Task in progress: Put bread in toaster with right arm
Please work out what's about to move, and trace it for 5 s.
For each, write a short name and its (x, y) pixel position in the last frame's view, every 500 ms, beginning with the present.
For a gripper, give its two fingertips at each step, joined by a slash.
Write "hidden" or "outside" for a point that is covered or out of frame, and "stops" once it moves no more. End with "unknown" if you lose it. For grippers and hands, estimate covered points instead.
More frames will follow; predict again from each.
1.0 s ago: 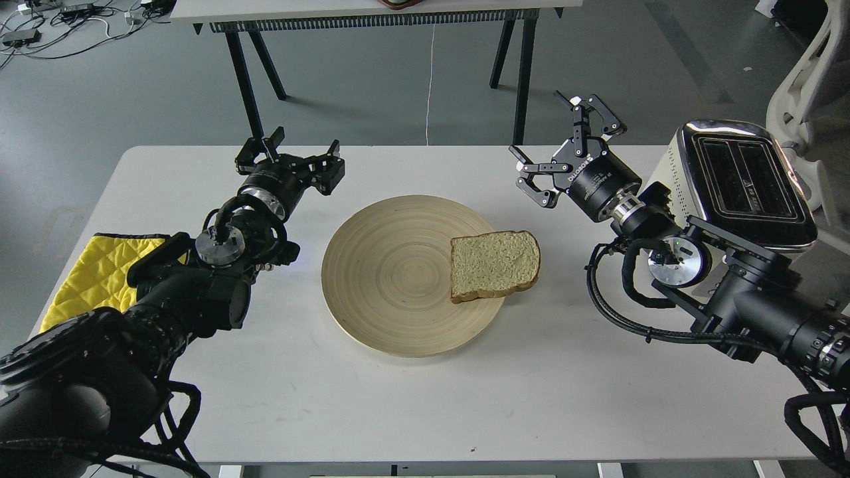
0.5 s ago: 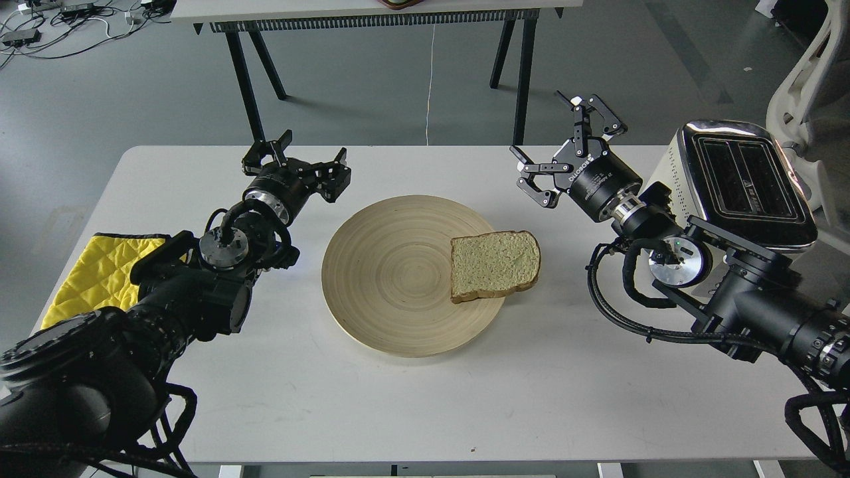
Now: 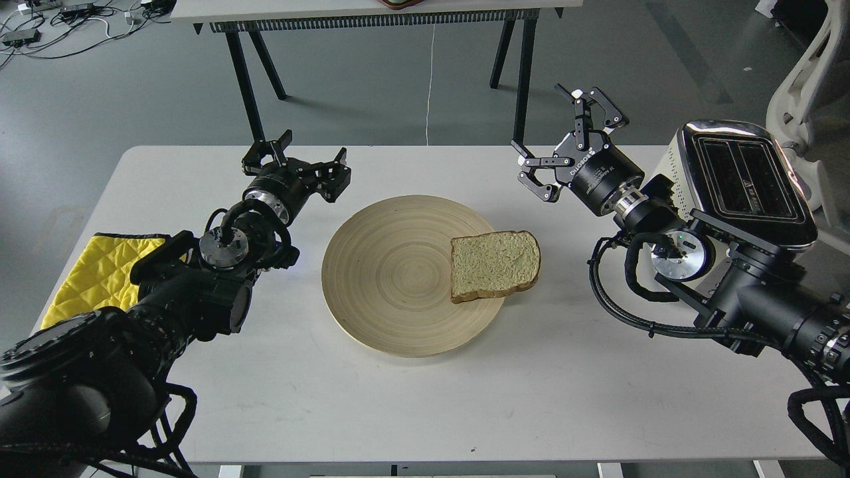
slice of bread: (494, 266) (494, 266) (494, 266) (494, 266) (494, 266) (493, 265) (490, 265) (488, 252) (486, 185) (614, 41) (778, 41)
robot's right gripper: (557, 88)/(517, 138) (537, 59)/(523, 115) (546, 130)/(563, 171) (548, 191)/(568, 227) (523, 229)/(543, 259) (520, 238)/(535, 260) (522, 242)/(531, 255) (525, 243)/(527, 246) (526, 162)/(527, 163) (673, 15)/(673, 16) outside

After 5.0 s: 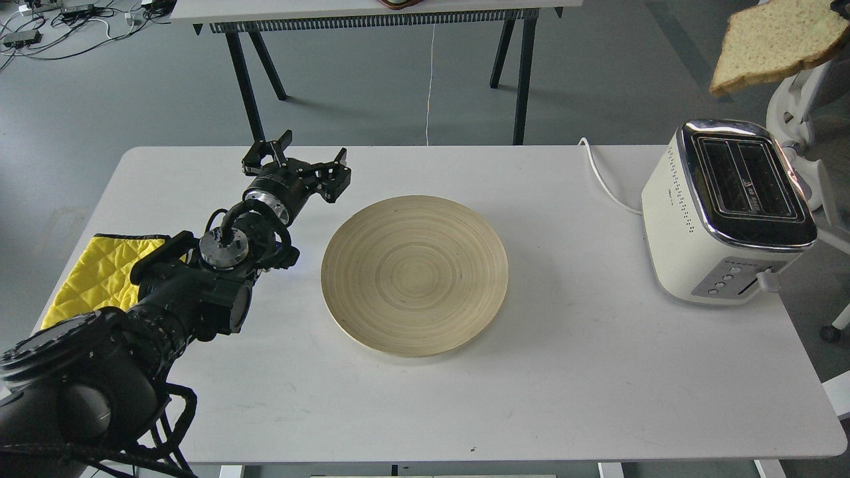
slice of bread: (778, 41) (793, 104) (797, 125) (789, 137) (778, 153) (757, 164) (738, 166) (728, 174) stops
robot's right gripper: outside outside outside (842, 105)/(842, 105) (824, 125)/(824, 126) (790, 143)/(791, 144) (757, 133)/(790, 164) (770, 59)/(798, 104) outside/(633, 49) (594, 75)/(549, 123) (589, 110)/(544, 153)

